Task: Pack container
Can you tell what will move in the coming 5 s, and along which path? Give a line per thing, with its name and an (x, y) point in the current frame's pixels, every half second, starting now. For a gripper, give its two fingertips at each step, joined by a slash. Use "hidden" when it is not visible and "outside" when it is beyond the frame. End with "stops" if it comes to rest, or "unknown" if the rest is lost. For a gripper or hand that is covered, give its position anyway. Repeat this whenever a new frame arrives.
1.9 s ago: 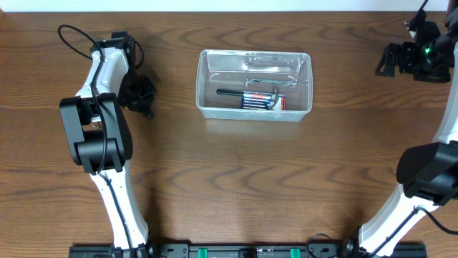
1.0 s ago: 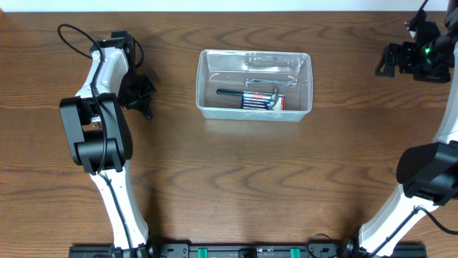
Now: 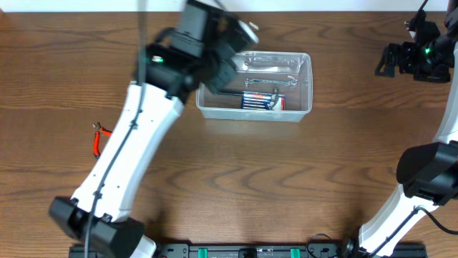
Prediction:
black and yellow screwdriver: hidden hidden (251, 100) (245, 111) (238, 110) stops
robot's left gripper: (229, 61)/(231, 63) (247, 86)/(247, 88) (238, 102)/(238, 105) (232, 112)/(233, 116) (236, 86)/(241, 116) (163, 56)/(195, 83) (58, 122)/(96, 102) (88, 150)/(116, 128) (102, 153)/(127, 131) (109, 141)/(134, 121) (110, 139)/(133, 118)

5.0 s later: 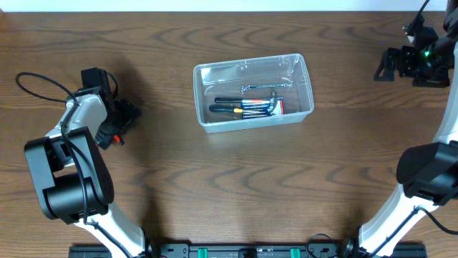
red-handled pliers: (104, 139) (104, 139) (104, 139) (104, 139) (104, 139) (103, 141) hidden hidden hidden (235, 93) (230, 96)
robot's left gripper: (110, 139)/(133, 118) (105, 147)/(126, 123) (108, 141)/(120, 126) (110, 135)/(116, 127) (111, 135)/(115, 129) (110, 138)/(111, 137) (110, 139)/(111, 138) (140, 89)/(140, 89) (234, 94)/(235, 94) (241, 96)/(242, 96) (227, 94)/(234, 102)

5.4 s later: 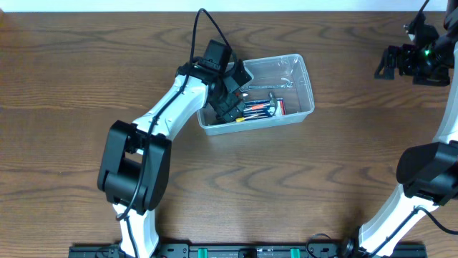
robot's left gripper: (220, 87)/(239, 111) (151, 47)/(187, 66) (115, 88)/(159, 98) (122, 123)/(166, 134) (125, 128)/(167, 140) (125, 128)/(167, 140) (125, 128)/(168, 140) (125, 129)/(168, 140) (125, 129)/(168, 140) (125, 129)/(168, 140) (126, 137)/(168, 149)
robot's right gripper: (376, 76)/(414, 81) (380, 45)/(419, 47) (412, 67)/outside (367, 143)/(416, 147) (355, 166)/(399, 172) (354, 173)/(398, 178) (336, 149)/(378, 145) (326, 148)/(366, 141) stops

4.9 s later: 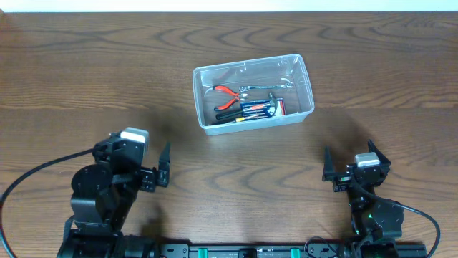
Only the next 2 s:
robot's left gripper: (125, 133)/(167, 144) (131, 137)/(171, 147) (124, 140)/(165, 145) (133, 142)/(172, 149) (134, 142)/(172, 149)

